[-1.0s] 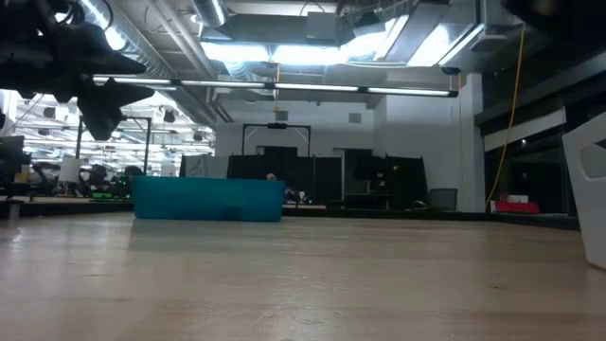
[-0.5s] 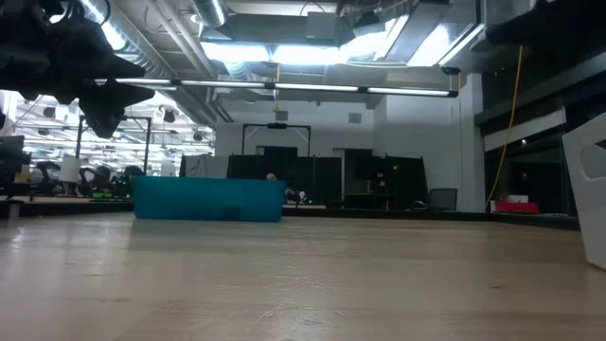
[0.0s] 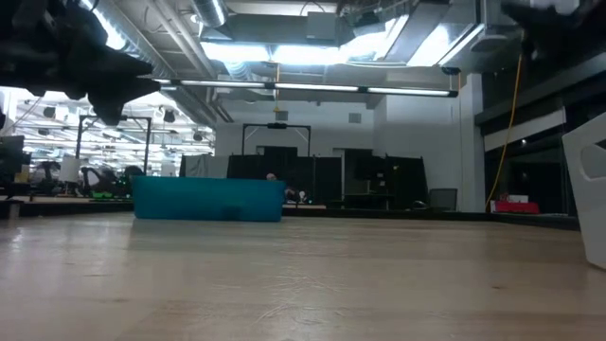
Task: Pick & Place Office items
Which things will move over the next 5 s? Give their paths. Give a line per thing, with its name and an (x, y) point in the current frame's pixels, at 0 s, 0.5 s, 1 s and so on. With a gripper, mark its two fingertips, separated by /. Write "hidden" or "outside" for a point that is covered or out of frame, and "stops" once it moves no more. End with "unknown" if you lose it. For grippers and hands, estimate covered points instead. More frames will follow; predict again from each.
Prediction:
robot's left gripper: (163, 89)/(156, 75) (148, 80)/(134, 62) (147, 92)/(133, 76) (149, 105)/(136, 89) (162, 116)/(154, 102) (162, 117)/(154, 104) (162, 123)/(154, 110) stops
robot's right gripper: outside/(505, 4) (512, 66)/(487, 99) (501, 137)/(487, 151) outside/(544, 146) (514, 34)/(482, 77) (505, 27)/(479, 68) stops

